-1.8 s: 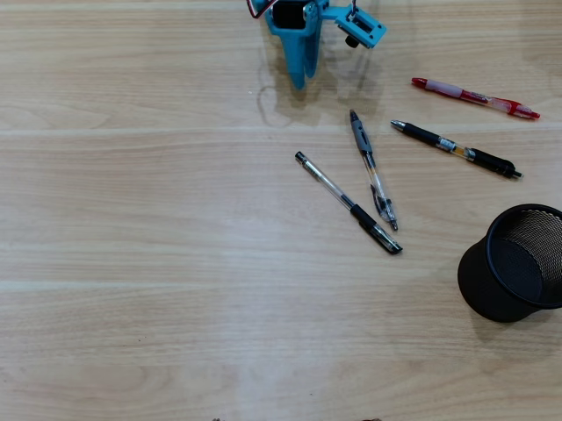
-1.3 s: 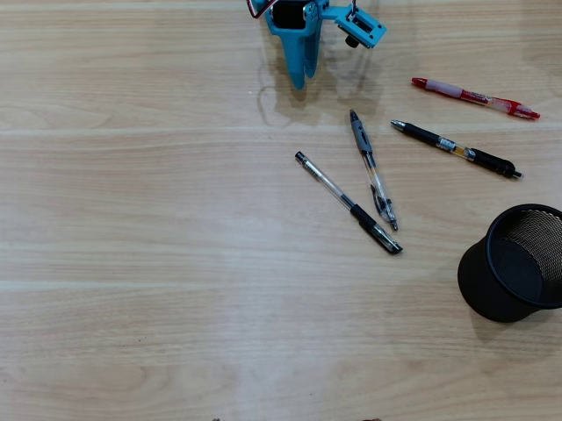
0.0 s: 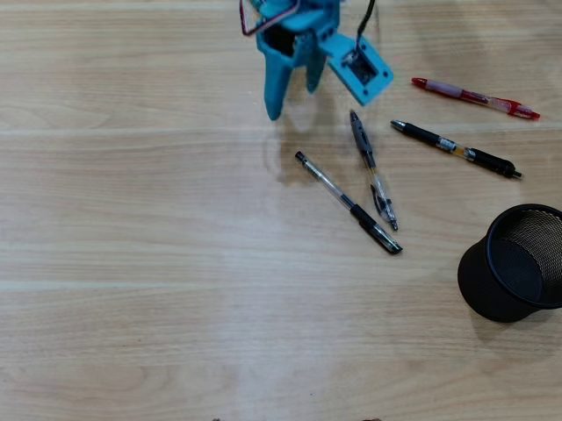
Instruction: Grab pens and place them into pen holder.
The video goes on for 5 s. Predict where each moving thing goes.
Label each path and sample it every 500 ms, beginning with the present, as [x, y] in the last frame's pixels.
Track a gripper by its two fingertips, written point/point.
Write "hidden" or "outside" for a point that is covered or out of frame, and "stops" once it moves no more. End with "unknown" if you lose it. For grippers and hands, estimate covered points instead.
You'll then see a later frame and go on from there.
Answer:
clear pen with black cap: [349, 203] [349, 203] [378, 194] [407, 185] hidden [535, 268] [533, 274] stops
gray grip click pen: [374, 170] hidden hidden [391, 148] [391, 148] [391, 148] [391, 148] [390, 139] [389, 133] stops
black click pen: [457, 149] [457, 149] [457, 148] [458, 147] [458, 147] [458, 147] [458, 147] [461, 131] [463, 119] stops
gripper: [302, 100]/[321, 81] [333, 187]/[349, 164] [331, 190]/[333, 187] [499, 153]/[503, 152] outside outside [485, 146]/[483, 139] [376, 157]/[376, 136] [382, 162]/[382, 142] [361, 111]/[362, 89] [374, 118]/[375, 96]

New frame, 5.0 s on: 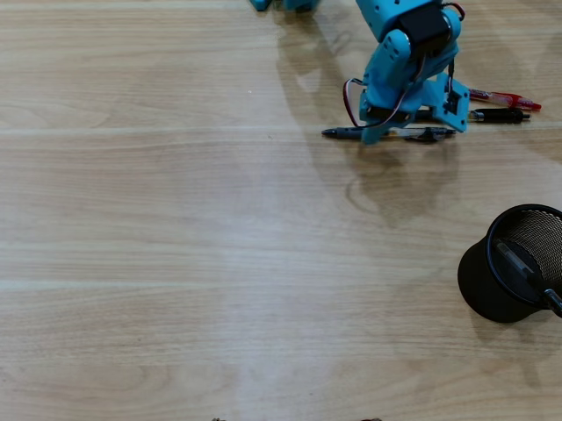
gray grip click pen: [389, 133] [394, 143] [459, 160] [549, 170] [538, 268] [536, 275] stops
black click pen: [463, 116] [463, 116] [463, 116] [463, 116] [463, 116] [463, 116] [463, 116] [474, 122] [488, 129] hidden hidden
gripper: [374, 118]/[375, 96] [378, 146]/[378, 135] [428, 176]/[428, 172] outside outside outside [443, 116]/[441, 97] [434, 124]/[433, 106] [440, 124]/[441, 120] outside outside

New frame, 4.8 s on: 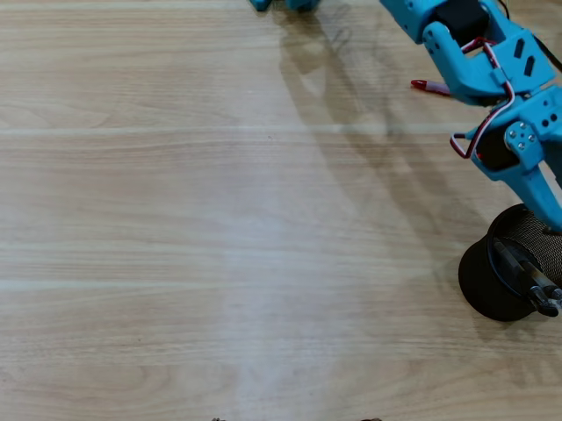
red pen: [476, 96] [476, 96] [476, 96] [476, 96] [476, 96] hidden hidden hidden [546, 261] stops
gripper: outside outside outside [462, 80]/[463, 69] [462, 92]/[463, 74] [469, 105]/[469, 101] outside outside outside [377, 89]/[377, 83] [324, 79]/[325, 73]

